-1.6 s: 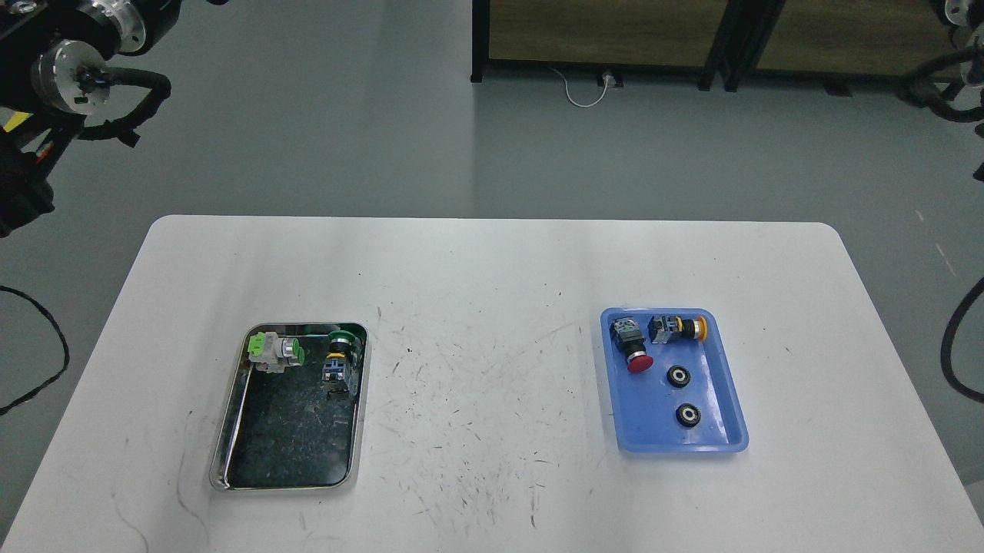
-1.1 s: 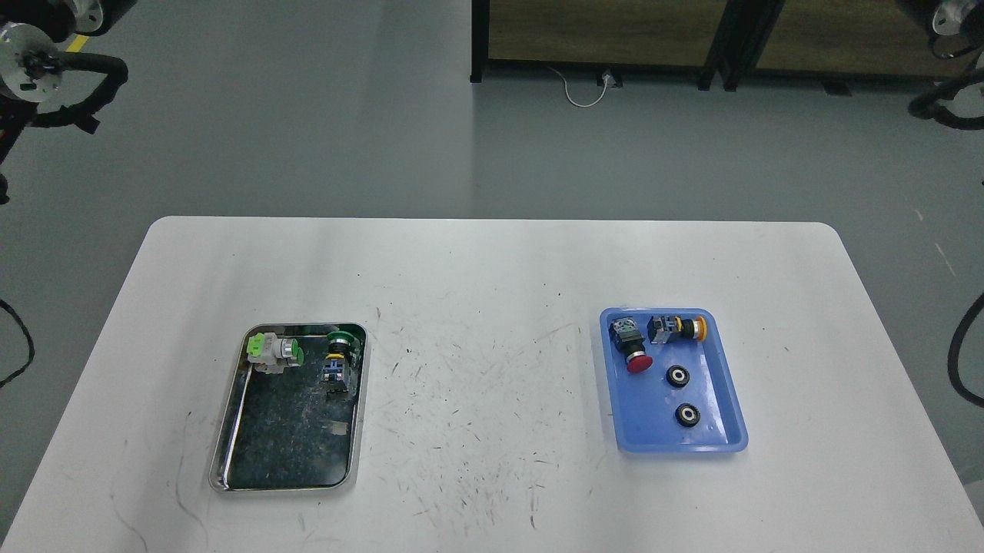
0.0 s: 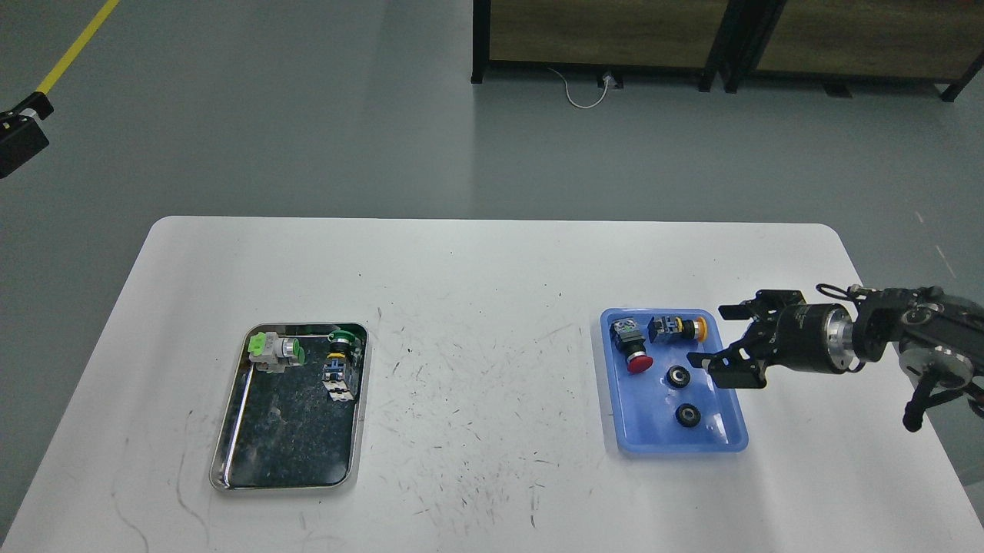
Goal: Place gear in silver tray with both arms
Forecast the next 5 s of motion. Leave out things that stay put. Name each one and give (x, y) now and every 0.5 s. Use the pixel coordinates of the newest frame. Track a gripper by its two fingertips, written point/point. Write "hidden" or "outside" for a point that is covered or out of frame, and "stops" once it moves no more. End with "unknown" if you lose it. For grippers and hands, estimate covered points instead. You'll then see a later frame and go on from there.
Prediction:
small black gear: (678, 376) (678, 376) (678, 376) (676, 377) (675, 377) (672, 362) (636, 344) (533, 402) (485, 435) (463, 439) (463, 442)
robot's left gripper: outside/(39, 142) outside/(33, 139) outside/(30, 139) outside/(23, 138) outside/(14, 137) outside outside outside/(8, 138) outside outside (161, 121)/(171, 188)
robot's right gripper: (698, 319)/(727, 365) (668, 330)/(696, 372) (667, 344)/(692, 377) (667, 353)/(685, 376) (670, 358)/(679, 369) (677, 345)/(683, 354) (614, 300)/(620, 308) (515, 383)/(525, 387) (464, 422)/(477, 423) (430, 405)/(466, 410) (521, 254)/(548, 278)

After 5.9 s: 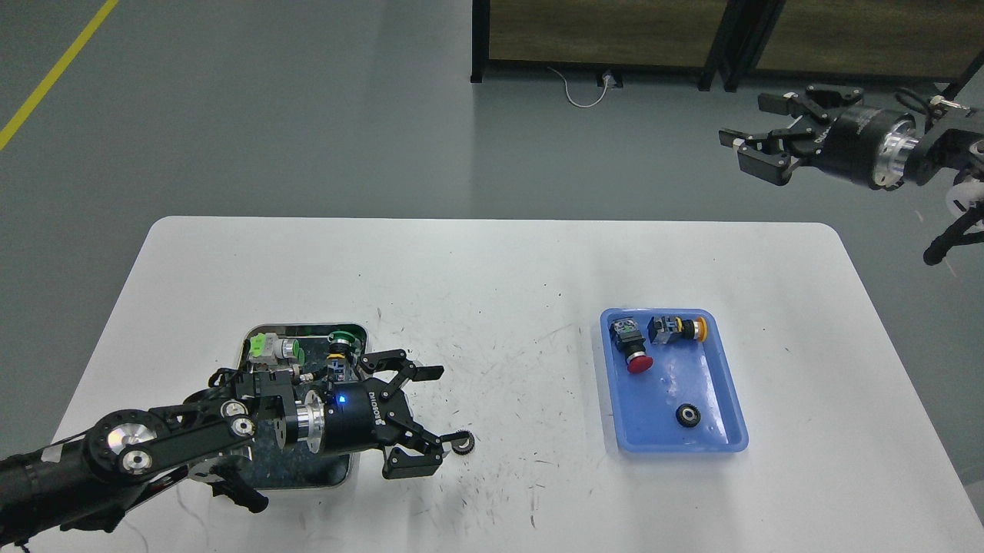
small black gear: (463, 442) (463, 442) (463, 442) (463, 442) (463, 442) (461, 406) (319, 410) (295, 439) (289, 462) stops
robot's left gripper: (483, 403)/(452, 436) (491, 420)/(463, 450) (472, 424)/(448, 449) (476, 440)/(455, 459) (473, 440)/(463, 450) (455, 375)/(448, 384) (313, 385)/(307, 397) (312, 443)/(303, 460) (304, 443)/(286, 476) (289, 383)/(270, 431) (201, 291)/(195, 344)
robot's right gripper: (749, 79)/(755, 124) (760, 86)/(767, 130) (759, 91)/(766, 135) (763, 90)/(769, 134) (766, 89)/(772, 133) (764, 90)/(770, 133) (701, 104)/(710, 146) (628, 252)/(655, 278) (621, 321)/(651, 343) (656, 357)/(688, 380) (661, 383)/(690, 402)

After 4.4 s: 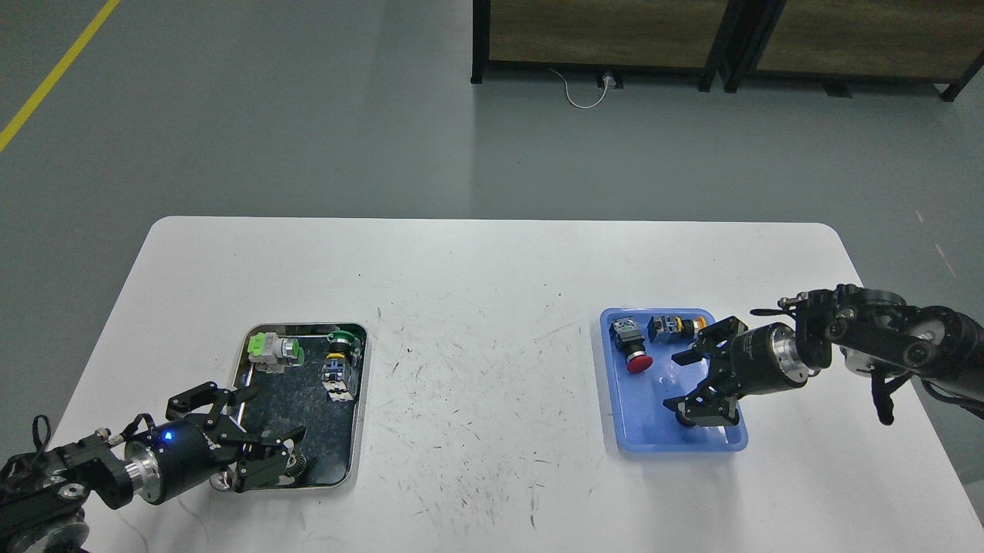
small black gear: (687, 415) (687, 415) (687, 415) (675, 380) (530, 378) (485, 402) (474, 400) (463, 397) stops
robot's left gripper: (294, 396)/(274, 444) (209, 296)/(202, 349) (188, 287)/(183, 341) (185, 284)/(180, 337) (187, 228)/(181, 282) (182, 245)/(173, 298) (203, 249)/(195, 301) (370, 341)/(351, 381) (453, 375)/(430, 414) (469, 383)/(444, 417) (468, 390)/(451, 412)
robot's right gripper: (653, 352)/(685, 375) (661, 382)/(691, 403) (673, 390)/(688, 400) (665, 359)/(675, 366) (514, 358)/(526, 359) (460, 389)/(481, 386) (449, 362)/(481, 361) (585, 143)/(610, 167) (669, 70)/(688, 103) (673, 81)/(691, 114) (679, 88)/(697, 121)

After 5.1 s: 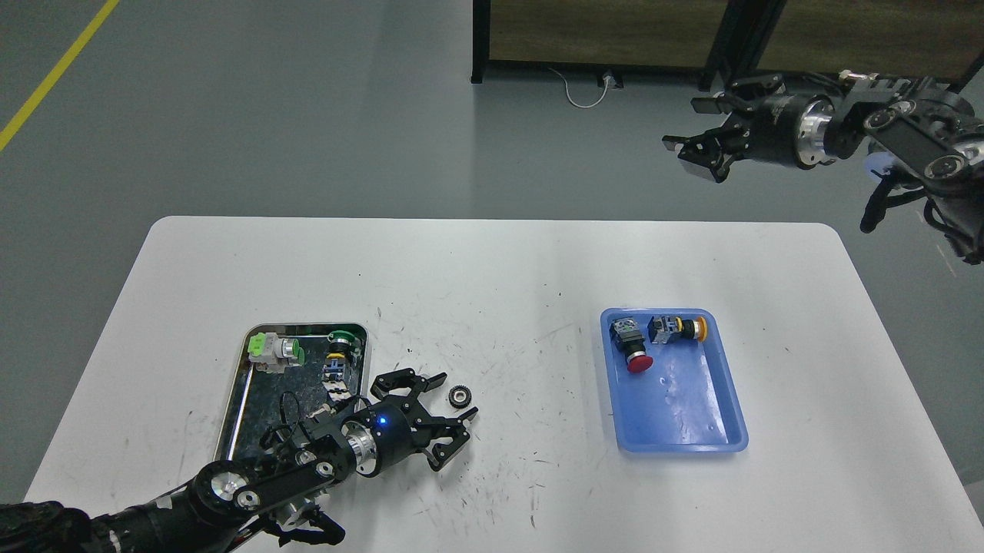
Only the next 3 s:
small black gear: (460, 396) (461, 395) (403, 398) (321, 403) (289, 415) stops
robot's left gripper: (467, 391)/(452, 411) (467, 397)/(459, 406) (429, 371)/(422, 380) (301, 400)/(295, 411) (288, 384)/(267, 431) (167, 191)/(168, 251) outside/(160, 20)
robot's right gripper: (680, 88)/(698, 121) (683, 95)/(701, 128) (700, 89)/(716, 123) (672, 90)/(688, 124) (679, 82)/(699, 125) outside/(747, 54) outside

